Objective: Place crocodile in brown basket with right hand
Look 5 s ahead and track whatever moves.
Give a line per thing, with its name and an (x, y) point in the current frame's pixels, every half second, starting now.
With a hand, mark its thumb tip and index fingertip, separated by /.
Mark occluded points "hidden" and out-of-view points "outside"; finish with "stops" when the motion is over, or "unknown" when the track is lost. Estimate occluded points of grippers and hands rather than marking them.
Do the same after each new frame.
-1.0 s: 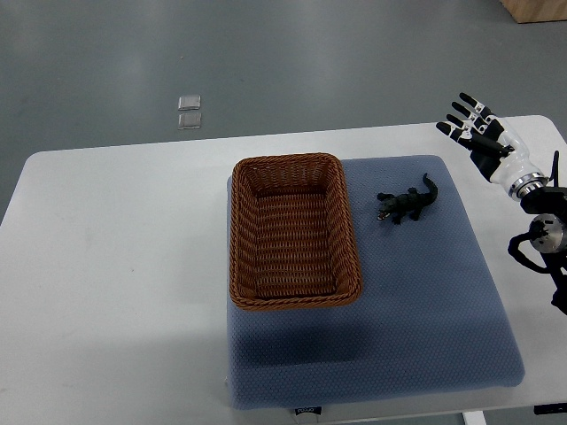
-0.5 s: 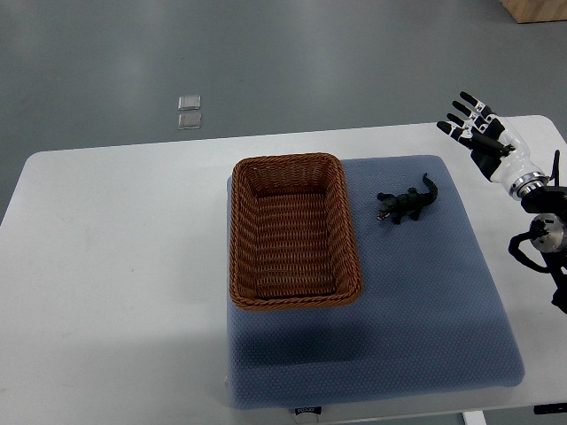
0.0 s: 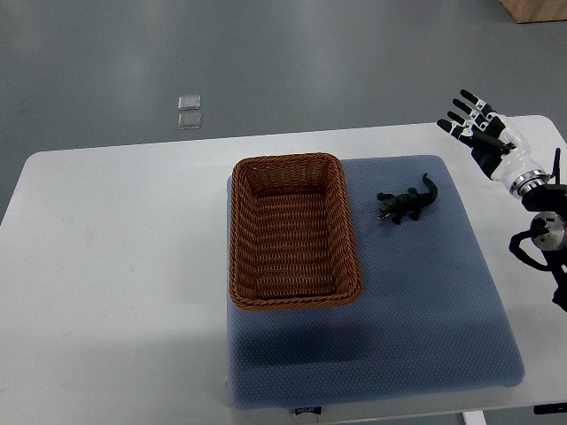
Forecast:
white and black robot hand: (455, 134)/(462, 92) (455, 132)/(462, 90) (457, 130)/(464, 89) (447, 126)/(456, 82) (420, 130)/(430, 80) (417, 181)/(399, 124) (428, 207)/(388, 160) (425, 213)/(387, 167) (423, 216)/(387, 176) (422, 219)/(389, 184) (422, 217)/(393, 187)

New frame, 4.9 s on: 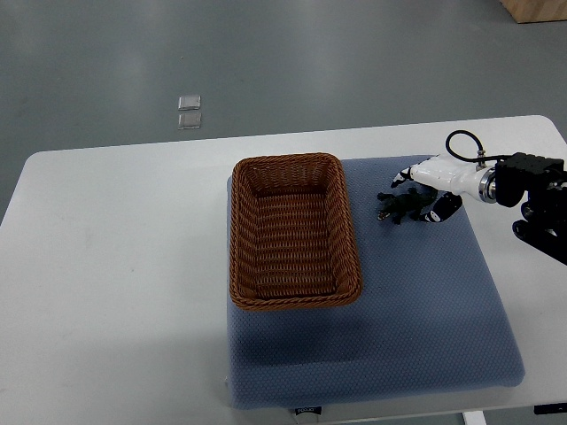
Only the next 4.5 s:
dark toy crocodile: (408, 202) (405, 200) (406, 198) (409, 169) (352, 144) (267, 198) (287, 236) stops
white and black robot hand: (422, 218)/(392, 186) (422, 214)/(398, 192) (425, 212)/(402, 190) (429, 184)/(405, 161) (372, 159)/(345, 136) (292, 211)/(258, 185) (314, 219)/(272, 189) (328, 193)/(279, 145) (354, 121)/(360, 57) (400, 105)/(427, 65)

